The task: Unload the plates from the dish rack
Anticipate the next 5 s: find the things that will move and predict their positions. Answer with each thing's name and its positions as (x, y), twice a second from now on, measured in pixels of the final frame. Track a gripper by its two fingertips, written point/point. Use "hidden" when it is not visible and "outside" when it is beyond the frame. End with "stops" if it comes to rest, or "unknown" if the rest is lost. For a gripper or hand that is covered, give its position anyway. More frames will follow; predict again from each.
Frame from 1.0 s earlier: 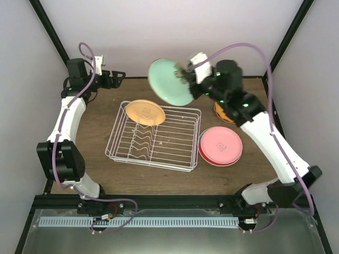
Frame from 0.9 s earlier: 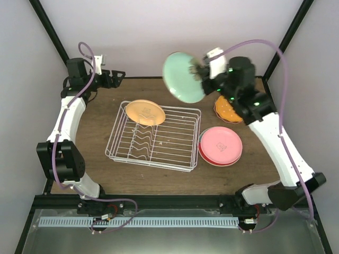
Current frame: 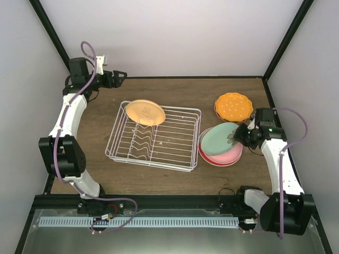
robot's left gripper: (111, 73)/(126, 74) (112, 73)/(126, 75) (112, 74)/(126, 75) (113, 75)/(127, 76) (113, 76)/(127, 77) (113, 76)/(127, 77) (114, 76)/(127, 77) (114, 78)/(128, 79) stops
robot's right gripper: (236, 136)/(237, 137) (233, 136)/(234, 137) (233, 136)/(234, 136) (234, 135)/(235, 136) (233, 132)/(234, 133) (229, 133)/(232, 136) (227, 138)/(234, 144) (231, 144)/(240, 151) (232, 100)/(242, 105) (153, 99)/(163, 90) (143, 108)/(150, 97)

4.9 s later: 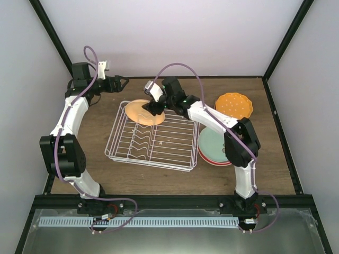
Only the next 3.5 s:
pale orange plate: (145, 113) (141, 112) (140, 109) (149, 90) (203, 92) (222, 127) (221, 135) (220, 142)
white wire dish rack: (155, 136) (148, 138) stops
robot's left gripper: (114, 79)/(128, 80) (114, 80)/(128, 80) (114, 77)/(127, 77) (110, 72)/(123, 71) (110, 70)/(123, 69) (111, 71)/(123, 69) (111, 72)/(124, 71) (112, 74)/(124, 72)
robot's right gripper: (142, 107)/(150, 96) (143, 102)/(144, 100) (143, 100)/(144, 98) (149, 78)/(151, 76) (235, 74)/(238, 75) (236, 131)/(237, 132) (232, 135)/(234, 137) (228, 137)/(239, 147)

